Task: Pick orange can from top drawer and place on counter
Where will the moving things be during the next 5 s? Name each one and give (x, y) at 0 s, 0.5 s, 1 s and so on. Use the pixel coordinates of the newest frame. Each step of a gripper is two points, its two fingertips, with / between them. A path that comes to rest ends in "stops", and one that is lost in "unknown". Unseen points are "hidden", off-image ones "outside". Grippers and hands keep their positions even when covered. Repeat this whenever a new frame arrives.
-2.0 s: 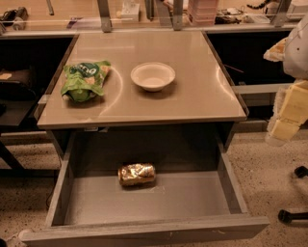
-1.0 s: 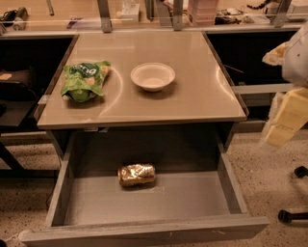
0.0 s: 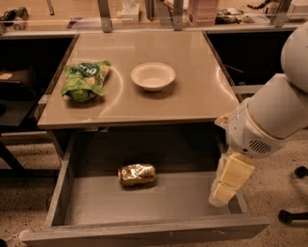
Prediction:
robot gripper with yellow fingers: (217, 203)/(216, 122) (192, 209)/(196, 133) (171, 208)/(177, 138) (155, 205)/(162, 140) (146, 204)/(156, 142) (142, 202)/(152, 144) (138, 200)/(148, 144) (137, 202)/(145, 145) (133, 202)/(140, 146) (133, 202)/(138, 147) (133, 205)/(138, 151)

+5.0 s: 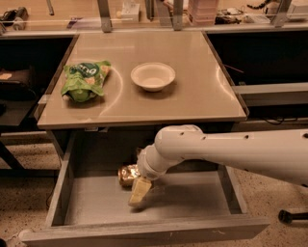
orange can: (137, 175) (136, 175) (136, 175) (141, 174) (156, 172) (169, 169) (181, 154) (198, 126) (206, 101) (209, 85) (207, 83)
robot gripper with yellow fingers: (133, 205)/(138, 151) (133, 198)/(138, 155) (133, 191)/(138, 160) (137, 186)/(143, 163) (150, 185)/(157, 161) (161, 182)/(169, 158) (170, 168)/(180, 144) (186, 138)/(195, 115) (194, 111)/(203, 91) (196, 94)/(205, 75) (194, 92)/(204, 74)

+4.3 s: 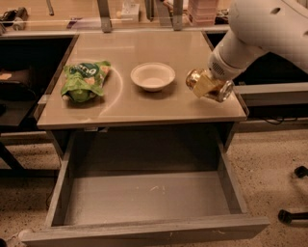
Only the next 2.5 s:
orange can: (209, 85) (207, 84) (205, 82) stops
robot gripper with yellow fingers: (197, 95)/(206, 76) (195, 93)/(204, 74) (193, 91)/(202, 73) (192, 89)/(201, 72) stops

